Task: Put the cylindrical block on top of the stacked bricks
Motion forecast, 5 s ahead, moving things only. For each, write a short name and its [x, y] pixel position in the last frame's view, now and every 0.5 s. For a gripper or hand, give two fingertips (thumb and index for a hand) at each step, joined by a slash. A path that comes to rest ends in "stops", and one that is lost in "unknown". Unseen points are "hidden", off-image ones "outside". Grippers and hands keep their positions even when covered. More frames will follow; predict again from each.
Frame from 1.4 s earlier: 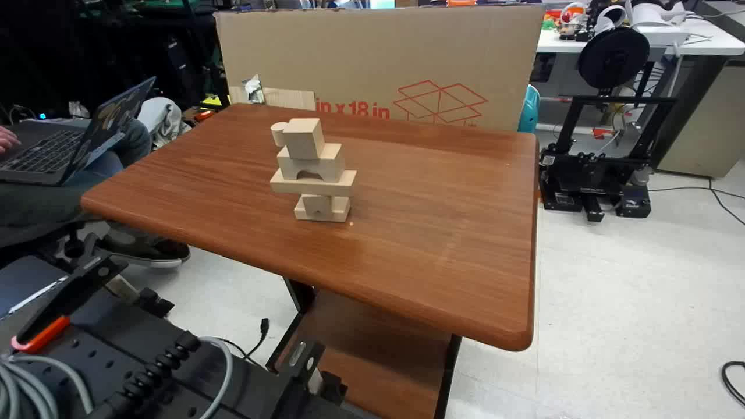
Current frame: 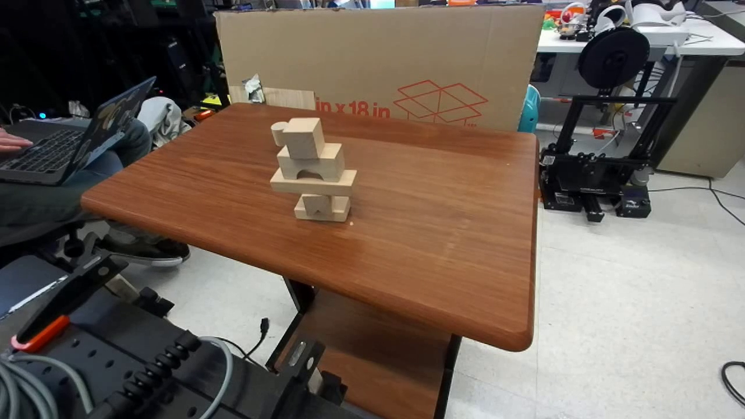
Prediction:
wooden cylindrical block: [281, 135] [281, 135] [281, 135] [281, 135] [281, 135] [281, 135] [281, 135] [277, 126] [278, 71] [274, 31] [278, 48]
hand on the left: [17, 140]/[33, 143] [14, 138]/[26, 141] [11, 136]/[20, 140] outside [2, 136]/[6, 141] [9, 131]/[19, 134] [15, 126]/[31, 127] [29, 142]/[41, 154] [56, 130]/[72, 144] [60, 124]/[90, 139] [28, 89]/[44, 102]
hand on the right: outside outside outside outside outside outside outside outside [13, 74]/[22, 68] [31, 98]/[46, 101] [38, 115]/[54, 115]
gripper: [193, 15]/[152, 25] [266, 74]/[215, 80] [284, 102]/[230, 106] [288, 115]/[236, 119] [293, 128]/[242, 131] [300, 130]/[249, 133] [298, 142]/[263, 144] [287, 135]/[270, 136] [292, 82]/[274, 84] [279, 39]/[260, 40] [278, 58]/[258, 56]

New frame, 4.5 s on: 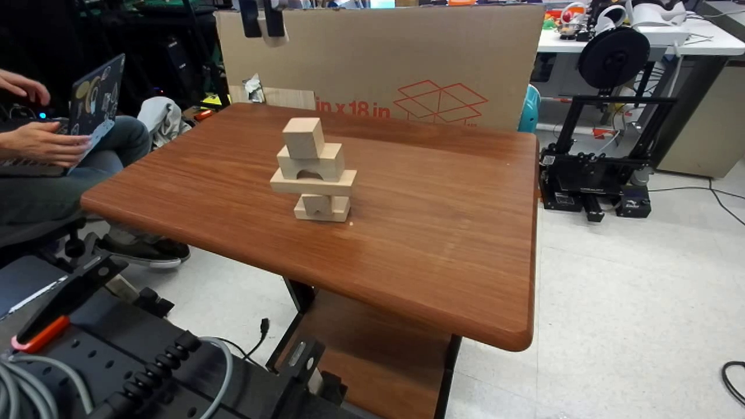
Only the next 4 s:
wooden cylindrical block: [274, 29] [278, 50] [279, 69] [281, 83] [288, 97] [289, 101] [292, 105] [296, 109] [298, 112]
hand on the left: [61, 123]/[91, 139] [26, 86]/[41, 99] outside outside [15, 32]/[29, 47] [19, 28]/[28, 50] [15, 37]/[23, 54] [11, 45]/[18, 58] [8, 51]/[14, 61]
hand on the right: [33, 100]/[48, 104] [38, 116]/[54, 116] [38, 118]/[54, 117] [37, 98]/[48, 99] [16, 56]/[29, 36] [12, 54]/[30, 36] [17, 53]/[30, 37] [21, 51]/[30, 39] [24, 50]/[30, 40]
gripper: [278, 39]/[259, 40] [278, 59]/[259, 58] [273, 77]/[256, 75] [273, 94]/[258, 90] [277, 111]/[262, 106] [280, 111]/[265, 106] [282, 117]/[268, 112] [287, 123]/[273, 117] [290, 109]/[254, 97]

